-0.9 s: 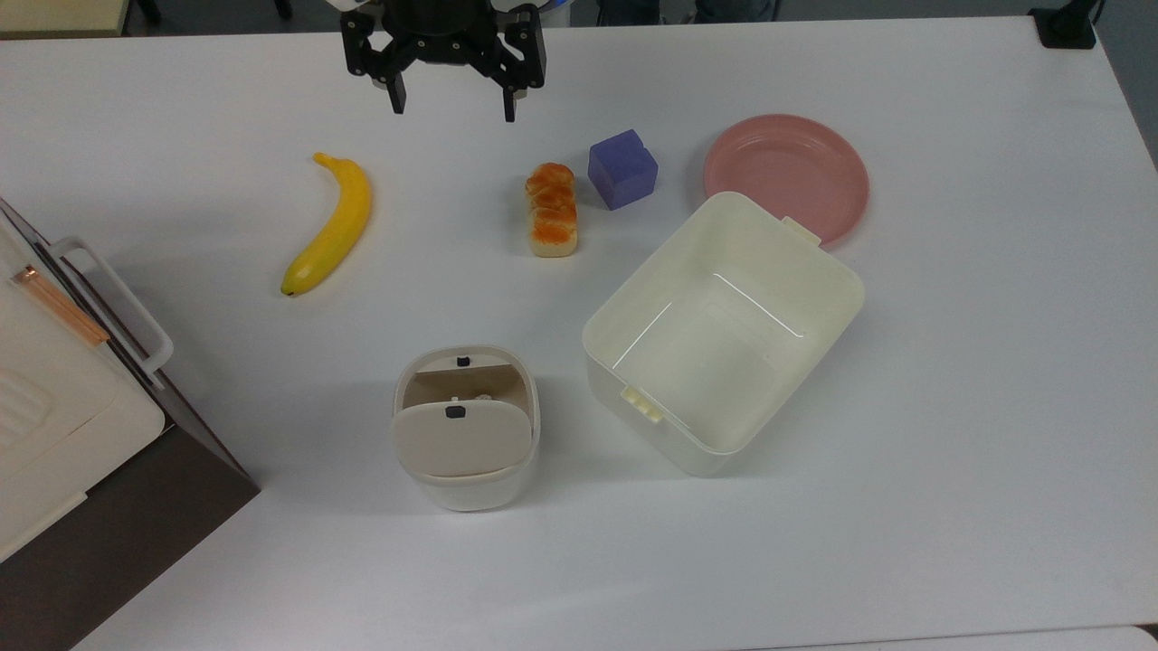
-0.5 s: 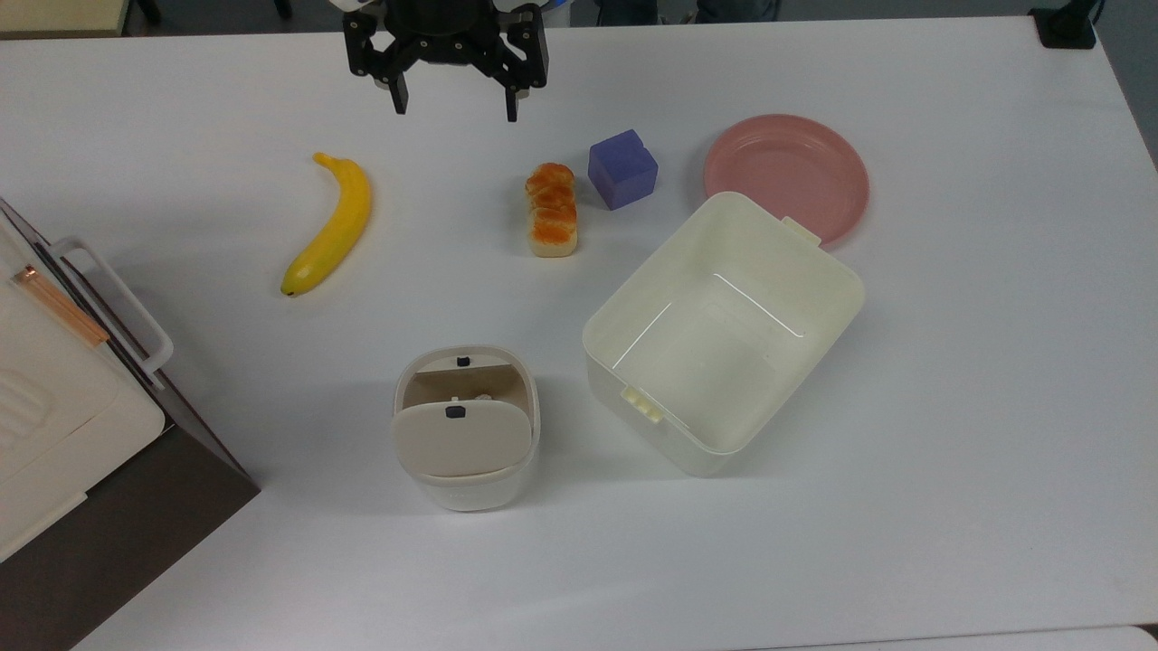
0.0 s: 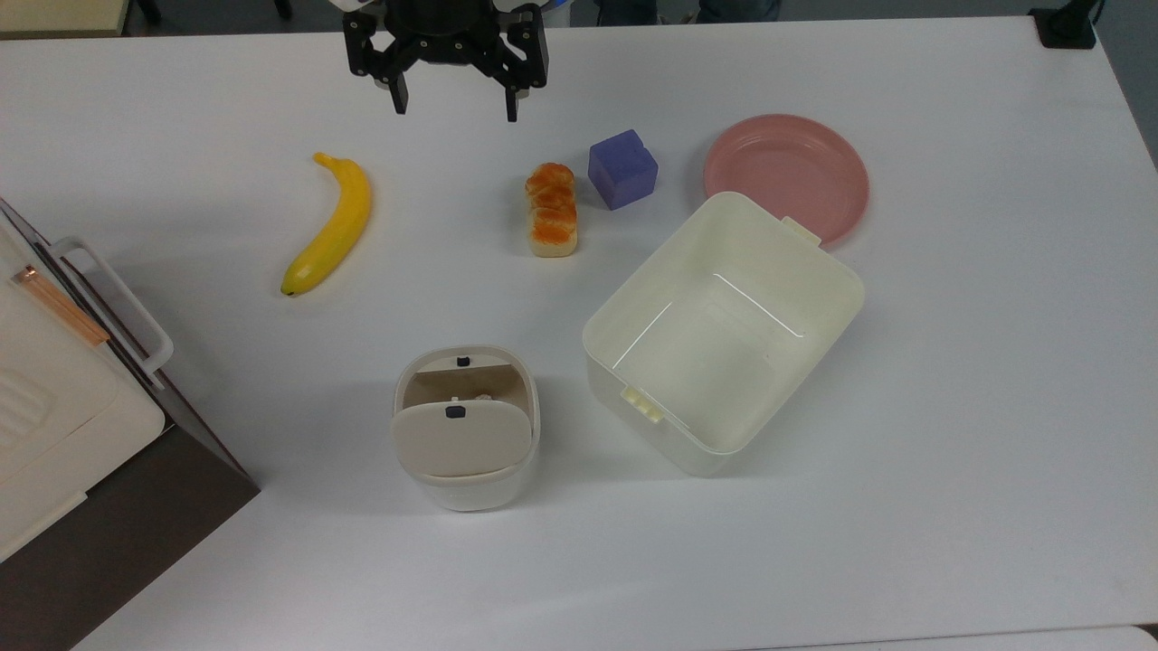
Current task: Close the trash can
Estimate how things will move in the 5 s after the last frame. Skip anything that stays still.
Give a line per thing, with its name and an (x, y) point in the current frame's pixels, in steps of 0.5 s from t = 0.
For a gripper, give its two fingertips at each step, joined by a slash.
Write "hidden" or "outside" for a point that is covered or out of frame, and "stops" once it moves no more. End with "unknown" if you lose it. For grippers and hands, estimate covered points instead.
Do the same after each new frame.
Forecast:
beige trash can lid: (463, 438) (463, 438) (463, 438) (463, 438) (463, 438) (463, 438) (463, 438) (463, 434) (463, 419) (466, 413) (470, 411)
gripper: (408, 107)/(509, 114) (408, 107)/(509, 114) (408, 107)/(509, 114) (433, 111)/(490, 113) (473, 166)/(474, 166) (481, 328)/(482, 328) (461, 387)/(461, 387) (444, 434)/(445, 434) (458, 419)/(458, 419) (475, 418)/(476, 418) (482, 416)/(482, 416)

